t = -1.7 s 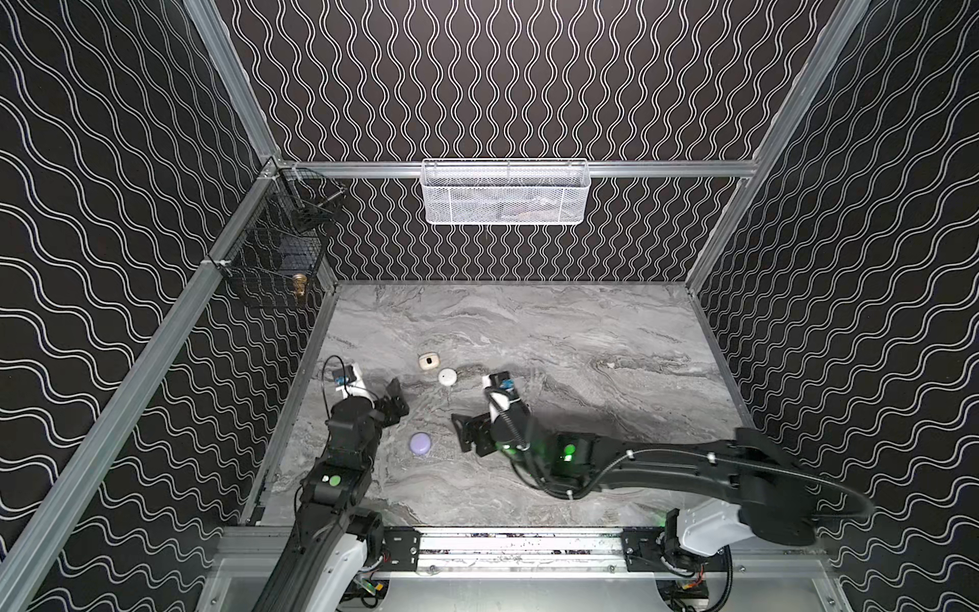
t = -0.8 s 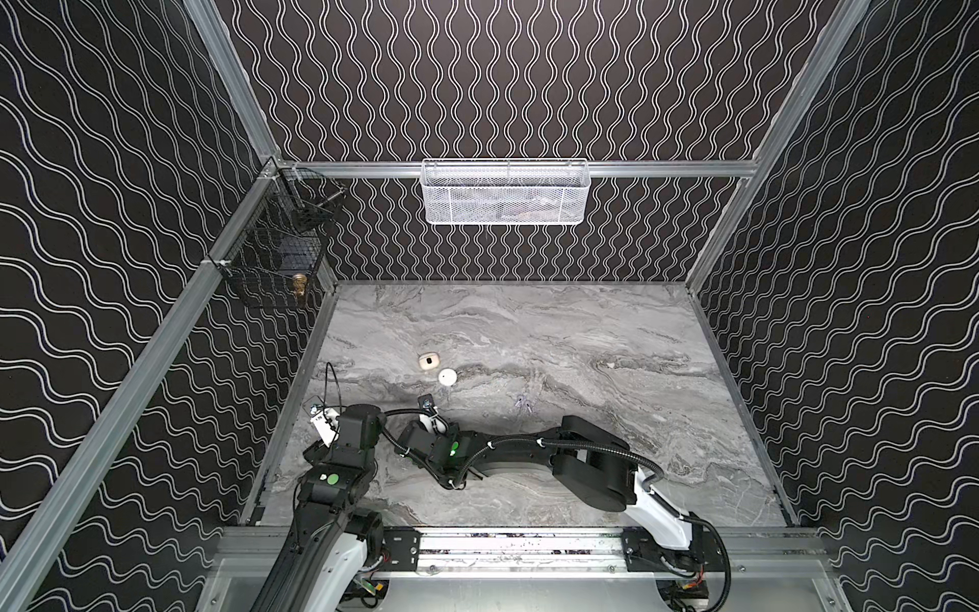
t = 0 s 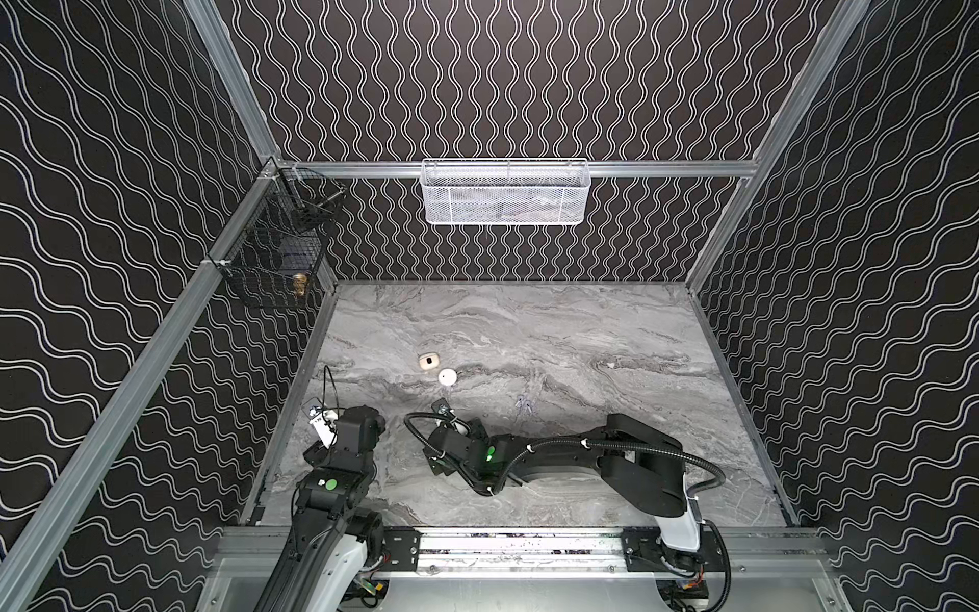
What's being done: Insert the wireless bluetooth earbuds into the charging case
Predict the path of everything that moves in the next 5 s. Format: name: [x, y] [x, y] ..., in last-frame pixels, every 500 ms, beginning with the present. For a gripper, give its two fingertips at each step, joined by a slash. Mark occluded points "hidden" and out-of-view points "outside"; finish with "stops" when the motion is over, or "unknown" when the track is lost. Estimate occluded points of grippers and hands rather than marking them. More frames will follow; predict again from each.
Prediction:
purple charging case: hidden hidden hidden [438, 445] [437, 439] [436, 439] [466, 430] [511, 407] [507, 407] [499, 407] [495, 405]
robot's left gripper: [322, 442]/[359, 412] [324, 440]/[361, 411] [325, 439]/[361, 411] [326, 440]/[362, 412] [326, 439]/[363, 411] [327, 438]/[363, 410] [371, 394]/[403, 383] [448, 386]/[461, 389] [482, 403]/[491, 411] [492, 407]/[498, 413] [494, 406]/[494, 406]
robot's right gripper: [431, 445]/[462, 424] [428, 450]/[453, 427] [433, 455]/[452, 432] [435, 454]/[449, 435] [434, 450]/[449, 429] [432, 448]/[444, 432] [458, 430]/[469, 413] [505, 415]/[518, 396] [497, 414]/[510, 394] [489, 416]/[501, 396] [487, 412]/[500, 391]

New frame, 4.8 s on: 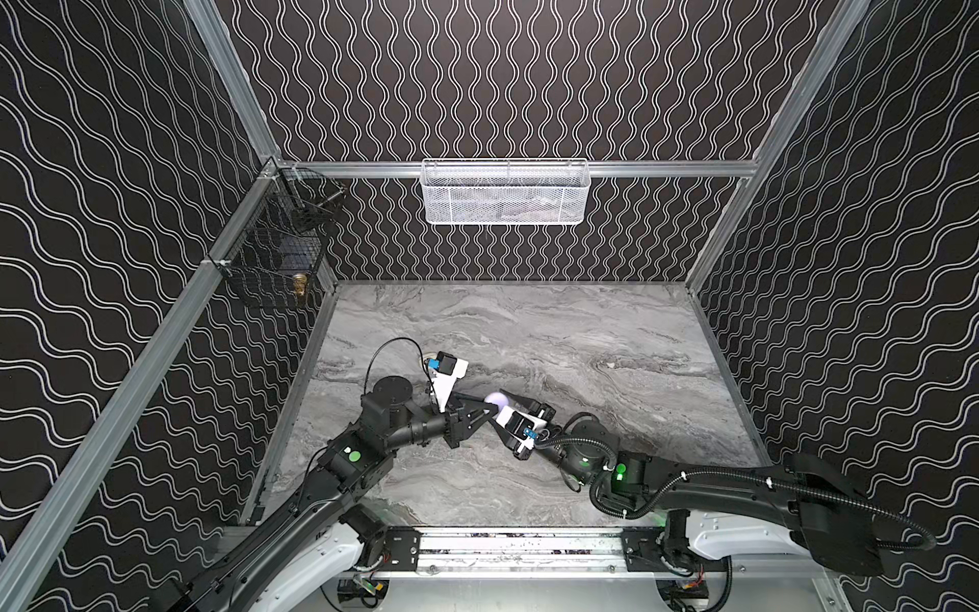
purple charging case: [496, 404] [493, 406] [491, 409] [490, 411] [489, 416] [490, 422] [492, 426] [491, 430] [491, 428] [490, 424] [472, 421]
robot's left gripper: [493, 405]/[496, 408] [486, 401]/[489, 404] [485, 409]/[488, 414] [488, 412]/[490, 418] [483, 419]/[485, 425] [488, 427]/[489, 433] [488, 431]/[489, 438] [488, 434]/[489, 441] [487, 434]/[488, 441] [486, 431]/[487, 439] [463, 426]/[466, 432]
robot's right gripper: [487, 413]/[499, 392] [493, 420]/[514, 388] [501, 416]/[515, 394] [502, 400]/[514, 385] [513, 401]/[530, 380] [499, 427]/[511, 401] [492, 425]/[499, 408] [492, 420]/[497, 407] [493, 415]/[494, 412] [502, 420]/[513, 395] [551, 372]/[568, 372]

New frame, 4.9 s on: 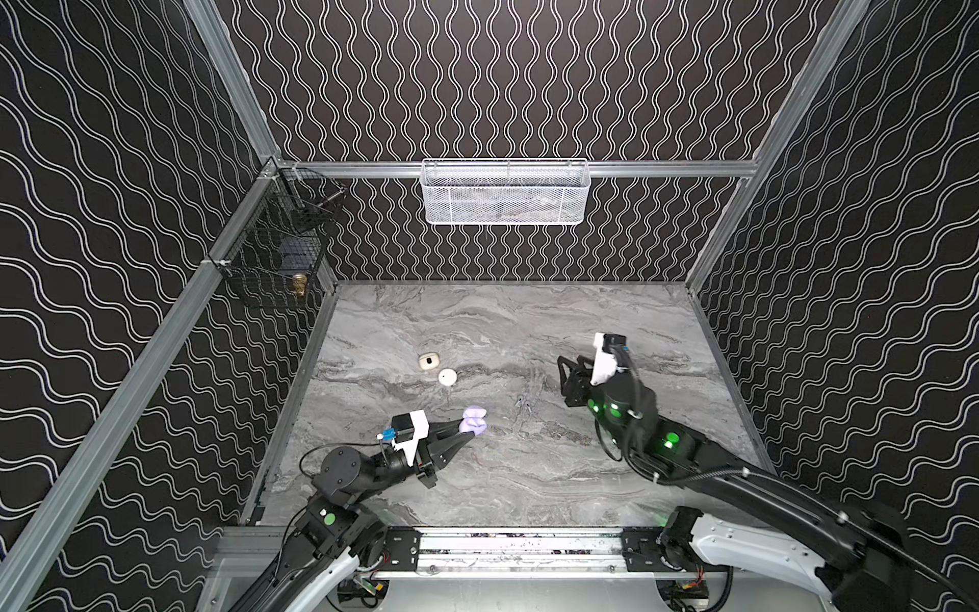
purple earbud: [529, 407] hidden hidden hidden hidden hidden hidden hidden hidden [474, 404] [466, 401]
robot's right gripper: [557, 360]/[575, 359] [525, 396]/[540, 394] [523, 406]/[535, 403] [525, 403]/[534, 401] [525, 403]/[533, 401] [529, 403]/[533, 402] [528, 370]/[533, 369] [509, 354]/[514, 353] [486, 384]/[491, 381] [482, 400]/[487, 397] [469, 398]/[474, 395]

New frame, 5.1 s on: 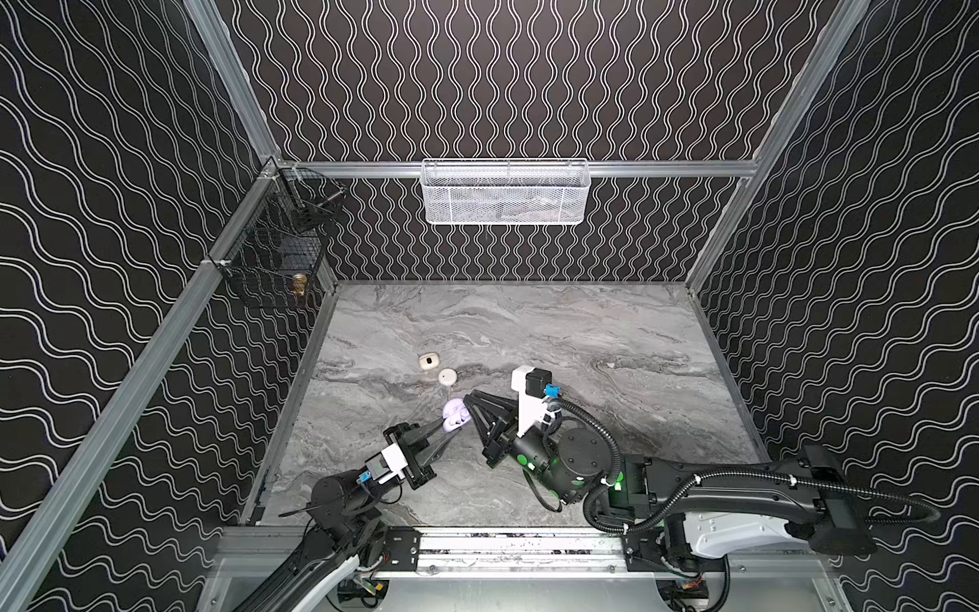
robot's right gripper: [467, 398]/[471, 394] [460, 396]/[465, 393] [461, 397]/[466, 393] [462, 401]/[467, 398] [458, 410]/[477, 398] [521, 367]/[546, 363] [512, 386]/[532, 384] [506, 396]/[523, 395] [503, 398]/[519, 396] [507, 400]/[521, 398] [512, 399]/[521, 397]

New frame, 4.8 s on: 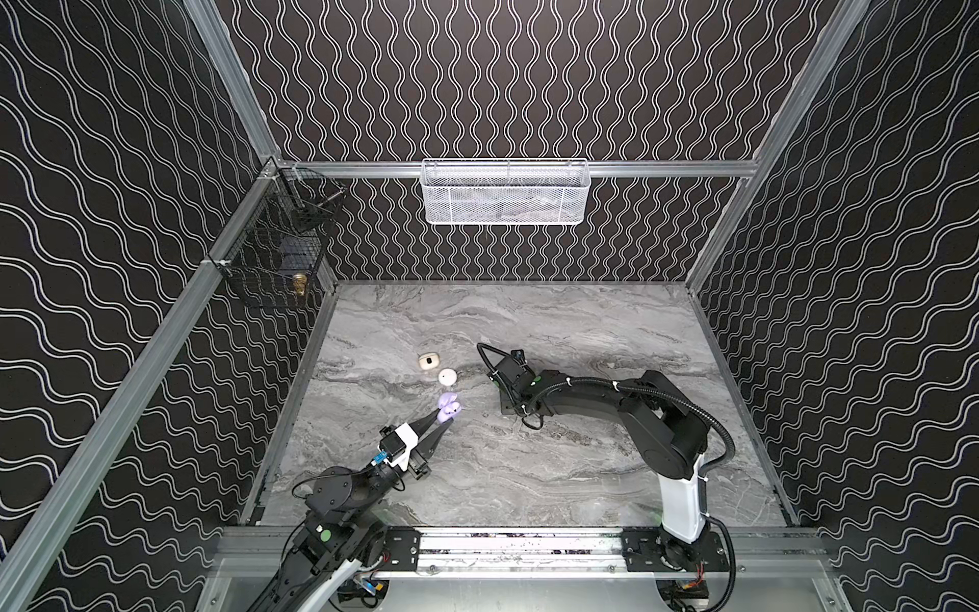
robot's right gripper: [510, 399]/[522, 397] [512, 397]/[518, 396] [516, 397]/[521, 396] [497, 370]/[503, 369] [461, 393]/[466, 390] [451, 398]/[456, 396] [443, 395]/[448, 393] [443, 396]/[448, 394] [442, 399]/[447, 397] [436, 410]/[449, 402] [454, 409]/[468, 399]

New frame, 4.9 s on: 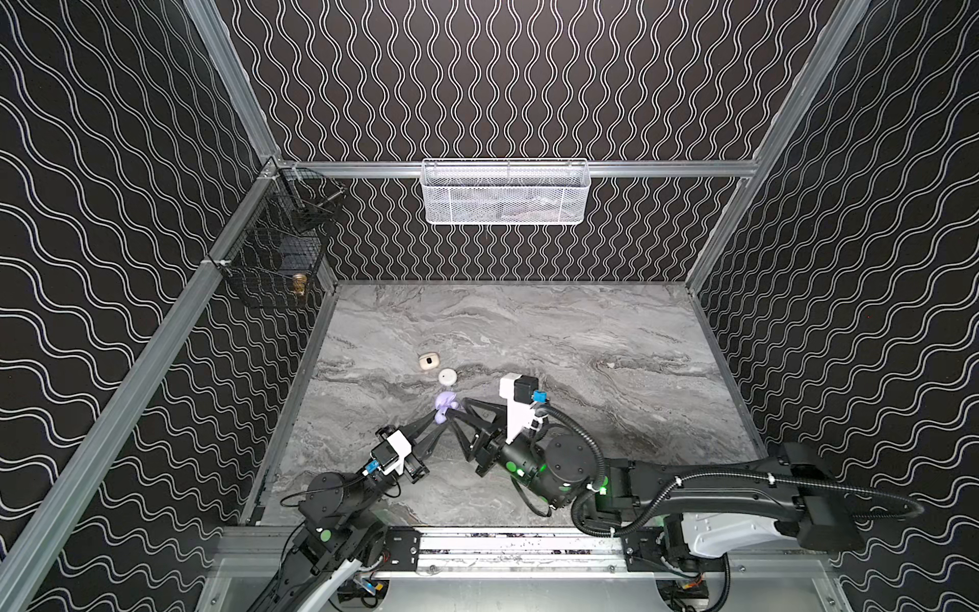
purple charging case: [445, 407] [448, 410] [460, 420] [461, 427] [464, 429] [472, 410] [488, 393] [492, 391] hidden [491, 393] [491, 393]
robot's left gripper: [443, 412]/[448, 418] [445, 415]/[450, 421] [459, 426]/[462, 433] [459, 429]/[462, 436] [461, 428]/[465, 436] [461, 399]/[465, 402] [491, 397]/[495, 397] [492, 393]/[496, 392] [479, 395]/[504, 389] [409, 354]/[447, 346] [362, 379]/[399, 375]
robot's right gripper: [449, 411]/[464, 401] [471, 375]/[486, 369] [465, 379]/[481, 366] [462, 408]/[471, 392] [472, 415]/[479, 396] [535, 364]/[560, 357] [577, 364]/[614, 373] [588, 369]/[625, 371] [643, 350]/[683, 366] [647, 368]/[688, 381] [647, 370]/[686, 380]

